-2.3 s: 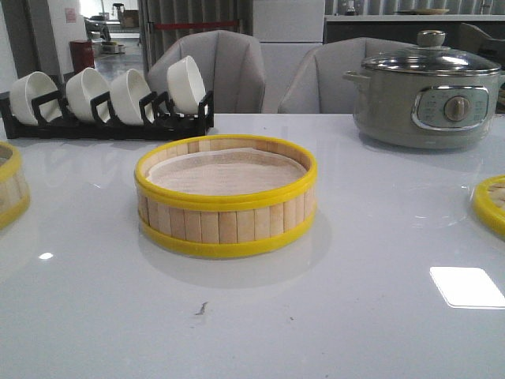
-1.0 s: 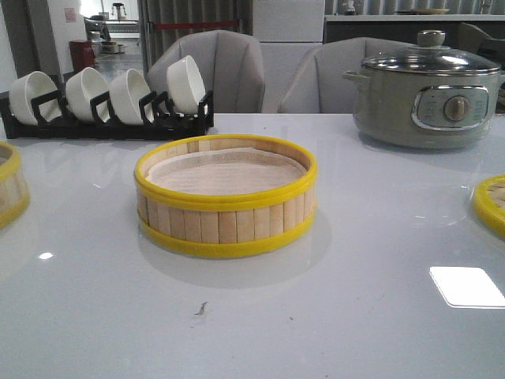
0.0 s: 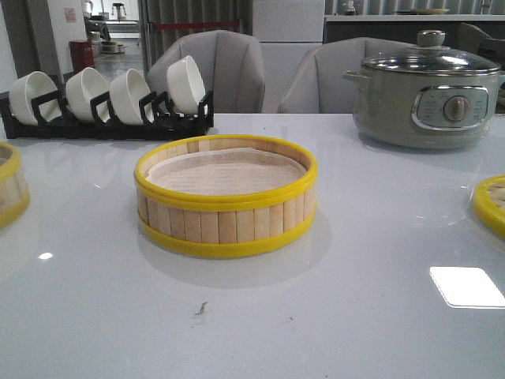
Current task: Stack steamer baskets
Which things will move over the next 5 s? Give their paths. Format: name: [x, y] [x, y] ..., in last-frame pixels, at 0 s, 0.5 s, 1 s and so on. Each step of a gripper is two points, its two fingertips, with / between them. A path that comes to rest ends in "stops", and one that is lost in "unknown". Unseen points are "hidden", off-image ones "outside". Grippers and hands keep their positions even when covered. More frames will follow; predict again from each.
bamboo steamer basket with yellow rims: [11, 185] [11, 185] [11, 185] [11, 185] [11, 186] [24, 170] [109, 105] [207, 130] [222, 146] stops
robot's left gripper: outside outside outside/[6, 124] outside/[31, 163] [0, 193]/[39, 191] [26, 178]/[37, 177] [174, 78]/[184, 78] [313, 148]/[324, 151] [310, 144]/[321, 148] [306, 153]/[317, 156] [301, 138]/[335, 149]

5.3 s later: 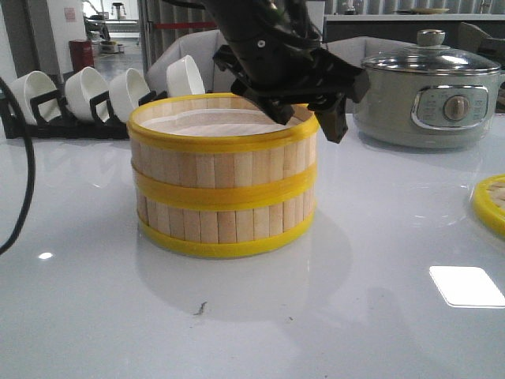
robot's left gripper: [301, 130]/[342, 142] outside outside outside stops

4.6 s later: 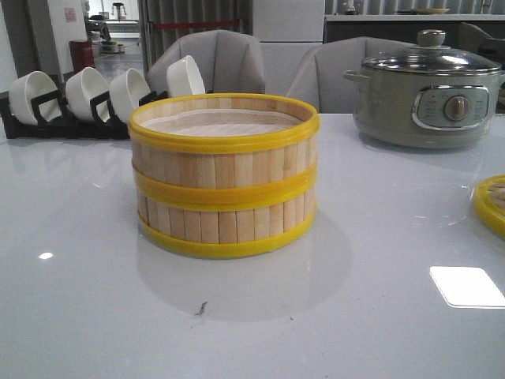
woven steamer lid with yellow rim: [491, 205] [491, 205] [491, 205] [489, 205] [470, 111] [331, 40] [218, 95] [221, 106] stops
robot's right gripper: outside outside outside outside outside outside [214, 20]/[234, 19] [216, 35]/[235, 34] [219, 37]/[238, 36] stops

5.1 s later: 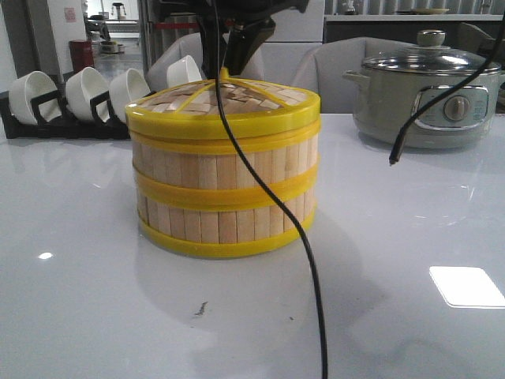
robot's right gripper: [220, 38]/[239, 37] [211, 19]/[242, 18] outside outside outside stops

